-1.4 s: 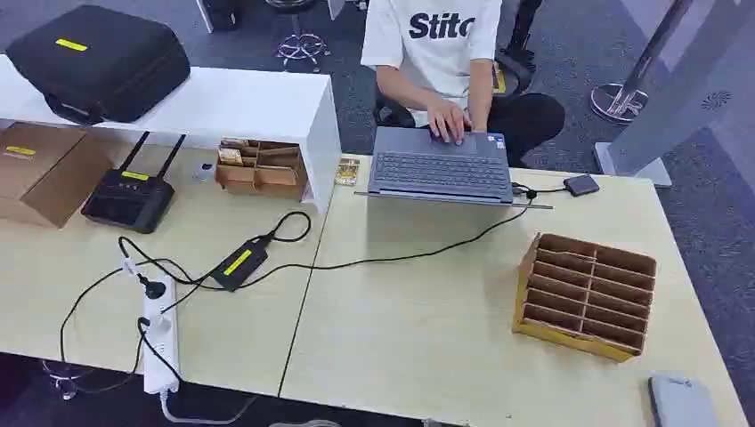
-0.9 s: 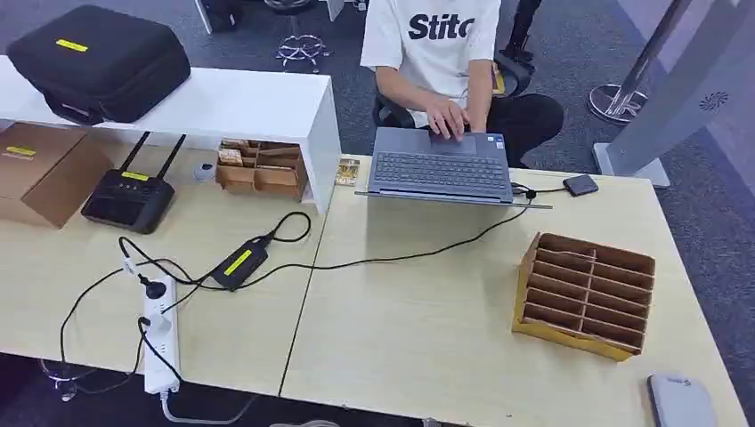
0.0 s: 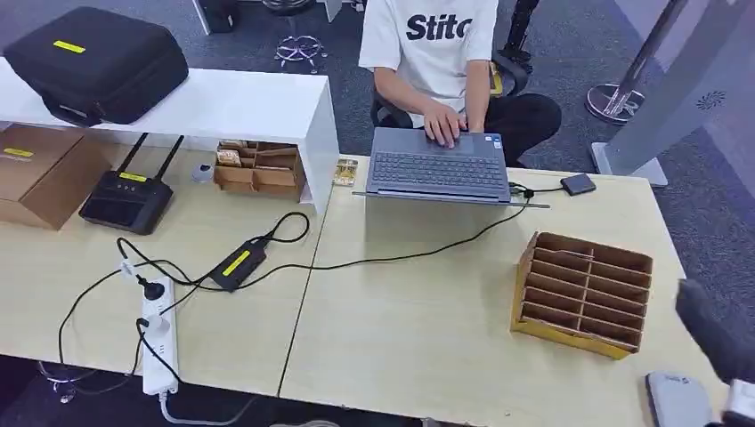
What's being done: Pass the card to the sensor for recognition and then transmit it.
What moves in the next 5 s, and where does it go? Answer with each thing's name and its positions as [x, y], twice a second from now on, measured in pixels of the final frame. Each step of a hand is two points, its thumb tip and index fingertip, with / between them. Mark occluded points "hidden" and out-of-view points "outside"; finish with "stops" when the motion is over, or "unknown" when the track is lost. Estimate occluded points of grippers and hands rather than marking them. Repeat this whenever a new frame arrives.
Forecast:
yellow printed card: [347, 171] [347, 171] [347, 171] [347, 171] [432, 154] [516, 138] [537, 132] [541, 128] [552, 136] [615, 195] [693, 255]
right robot hand: [684, 283]/[753, 230] [631, 241]/[689, 179] [577, 199]/[623, 129] [524, 157]/[558, 78] [525, 158]/[556, 78] [526, 159]/[555, 78] [532, 149]/[551, 98] [539, 138]/[548, 117] [555, 145]/[563, 124] [615, 204]/[623, 186] [694, 266]/[698, 246]
human hand on the left: [466, 126]/[457, 142] [467, 126]/[457, 142] [468, 125]/[458, 143] [470, 125]/[459, 144] [490, 122]/[492, 133] [510, 120]/[524, 122] [521, 125]/[535, 123] [514, 126]/[525, 121] [460, 110]/[467, 109] [457, 119]/[456, 129] [458, 125]/[453, 140]

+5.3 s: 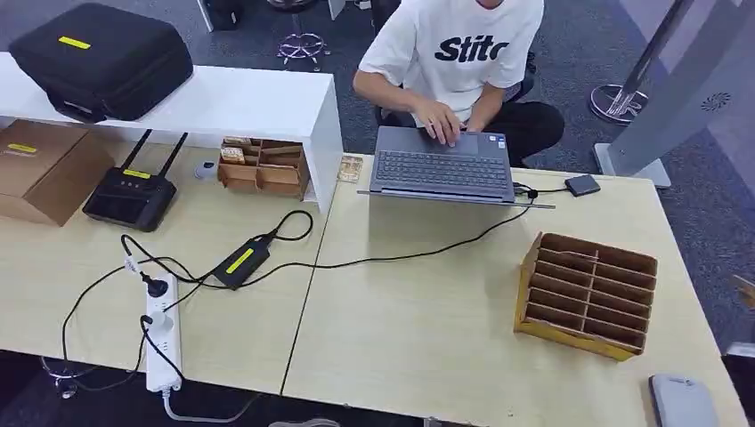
yellow printed card: [750, 291] [743, 346] [730, 384] [707, 397] [704, 373] [706, 339] [708, 305] [625, 186] [568, 124] [521, 117] [384, 159]
right robot hand: [753, 304]/[753, 281] outside outside [722, 408]/[738, 391] [712, 383]/[728, 366] [708, 348]/[724, 331] [703, 314]/[719, 296] [625, 196]/[637, 175] [570, 134]/[579, 112] [538, 149]/[553, 105] [528, 158]/[552, 96]
human hand on the left: [461, 127]/[457, 142] [458, 125]/[452, 141] [455, 124]/[449, 140] [455, 125]/[450, 140] [456, 124]/[452, 137] [457, 123]/[453, 134] [459, 122]/[455, 130] [493, 123]/[497, 148] [528, 128]/[537, 140] [506, 119]/[507, 124] [395, 149]/[384, 161]

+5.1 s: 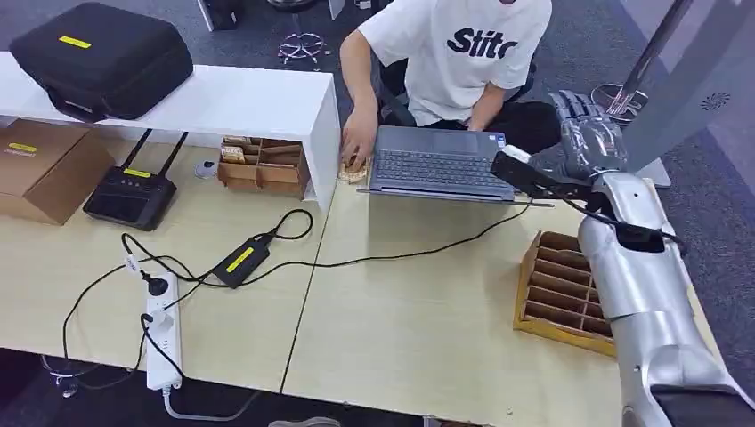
yellow printed card: [353, 170] [351, 169] [350, 169] [350, 169] [350, 169] [350, 169] [350, 169] [350, 169] [360, 161] [428, 145] [564, 223]
right robot hand: [527, 158]/[553, 94] [621, 226]/[636, 150] [715, 328]/[727, 251] [691, 343]/[753, 278] [630, 327]/[704, 256] [602, 337]/[652, 264] [598, 349]/[633, 277] [594, 355]/[623, 283] [590, 361]/[613, 290] [586, 361]/[607, 297] [591, 360]/[604, 313]
human hand on the left: [369, 157]/[357, 170] [416, 140]/[406, 155] [461, 127]/[452, 143] [475, 129]/[464, 145] [474, 128]/[464, 144] [469, 126]/[461, 142] [441, 133]/[434, 147] [397, 144]/[388, 156] [369, 145]/[362, 153] [422, 131]/[433, 131] [556, 213]/[577, 219]

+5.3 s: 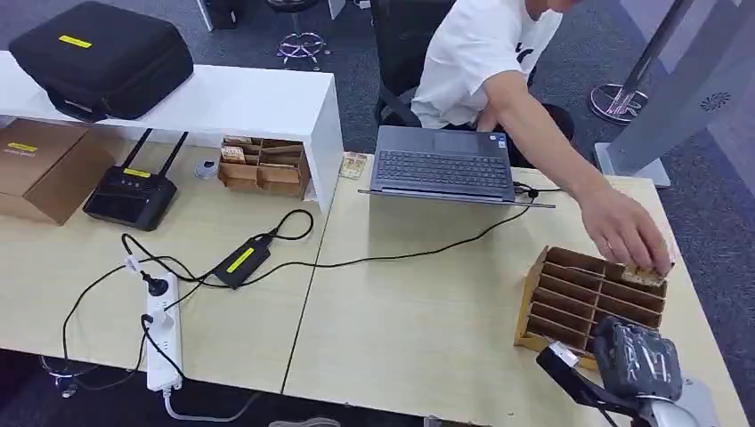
yellow cardboard divider box: [591, 311] [591, 311] [591, 311] [590, 311] [585, 309] [581, 307] [577, 304] [573, 300] [570, 295] [567, 294] [564, 298]
right robot hand: [593, 360]/[603, 323] [608, 334]/[621, 297] [622, 308]/[639, 270] [630, 286]/[651, 246] [615, 283]/[636, 231] [599, 279]/[622, 216] [589, 277]/[612, 207] [587, 275]/[610, 205] [586, 273]/[607, 204] [593, 274]/[621, 203] [601, 276]/[631, 205]
human hand on the left: [636, 262]/[663, 271] [590, 216]/[614, 224] [543, 169]/[565, 176] [509, 139]/[530, 145] [522, 173]/[549, 182] [536, 206]/[568, 219] [544, 226]/[579, 240] [544, 226]/[579, 239] [544, 225]/[578, 239] [541, 226]/[573, 239] [535, 231]/[566, 242]

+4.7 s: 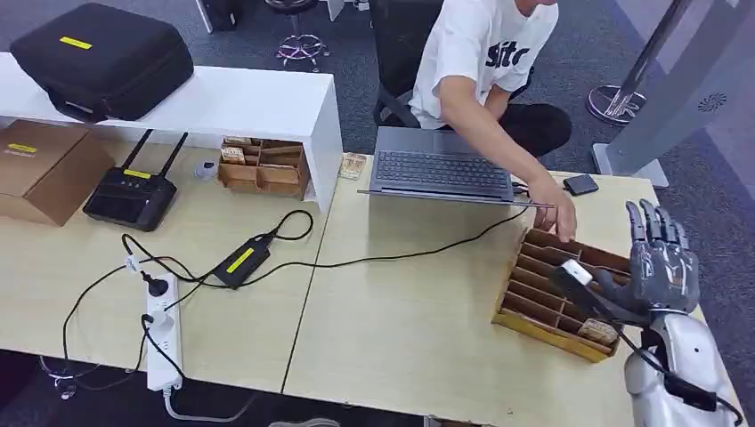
right robot hand: [599, 275]/[630, 203] [603, 277]/[632, 206] [615, 288]/[643, 218] [617, 287]/[646, 216] [618, 284]/[641, 221] [616, 285]/[639, 219] [614, 285]/[638, 217] [613, 285]/[636, 216] [615, 276]/[626, 239] [616, 270]/[620, 251] [616, 269]/[619, 251]
human hand on the left: [538, 228]/[567, 239] [533, 234]/[565, 244] [533, 234]/[565, 244] [549, 237]/[586, 248] [567, 239]/[605, 267] [562, 240]/[601, 269] [558, 240]/[597, 268] [562, 235]/[595, 259] [556, 186]/[588, 199] [545, 151]/[575, 158] [529, 157]/[555, 167]

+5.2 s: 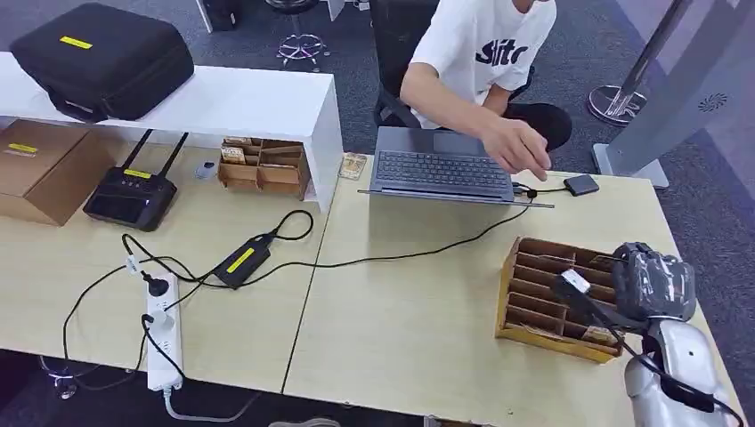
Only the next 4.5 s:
yellow printed card: [610, 259] [625, 226] [626, 176] [572, 166] [435, 165] [353, 167] [351, 168] [350, 169] [348, 176] [348, 176]
right robot hand: [616, 269]/[619, 251] [641, 234]/[643, 213] [646, 183]/[649, 168] [582, 179]/[590, 135] [546, 190]/[571, 120] [556, 206]/[614, 129] outside outside outside outside
human hand on the left: [521, 166]/[546, 178] [532, 175]/[559, 185] [615, 159]/[623, 189] [557, 155]/[567, 172] [435, 149]/[433, 162] [370, 151]/[358, 163] [372, 153]/[358, 166] [374, 152]/[360, 164] [389, 151]/[376, 161] [446, 125]/[441, 139]

